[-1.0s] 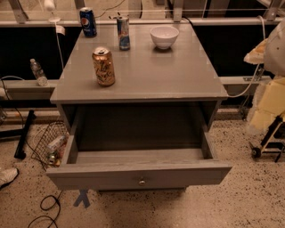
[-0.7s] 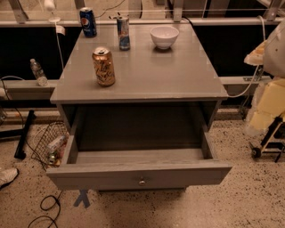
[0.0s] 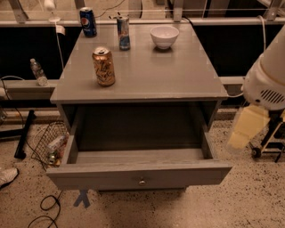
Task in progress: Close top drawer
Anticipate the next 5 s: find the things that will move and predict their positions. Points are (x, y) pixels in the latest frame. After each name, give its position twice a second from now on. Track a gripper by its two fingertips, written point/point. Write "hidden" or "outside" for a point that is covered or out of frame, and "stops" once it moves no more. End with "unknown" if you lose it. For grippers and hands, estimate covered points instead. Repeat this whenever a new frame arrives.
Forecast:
robot gripper with yellow fingers: (232, 151)/(237, 122) (225, 172)/(225, 160) (199, 197)/(196, 191) (198, 201)/(195, 195) (193, 210)/(191, 204) (192, 212)/(189, 206) (194, 211)/(191, 205) (196, 202)/(192, 197) (192, 195)/(188, 190) (186, 187)/(183, 181) (182, 182)/(179, 176)

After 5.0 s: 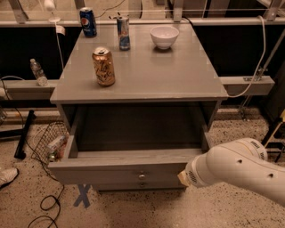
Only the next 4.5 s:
gray wooden drawer with knob: (140, 143) (140, 136) (140, 129) (140, 124) (140, 120) (139, 118) (139, 116) stops
robot gripper with yellow fingers: (182, 182)/(179, 176) (179, 171)/(176, 164) (177, 160)/(173, 153) (174, 153)/(171, 147) (172, 148)/(169, 142) (169, 144)/(166, 138) (166, 141)/(163, 135) (166, 140)/(163, 134) (173, 143)/(170, 138) (185, 148)/(182, 142)

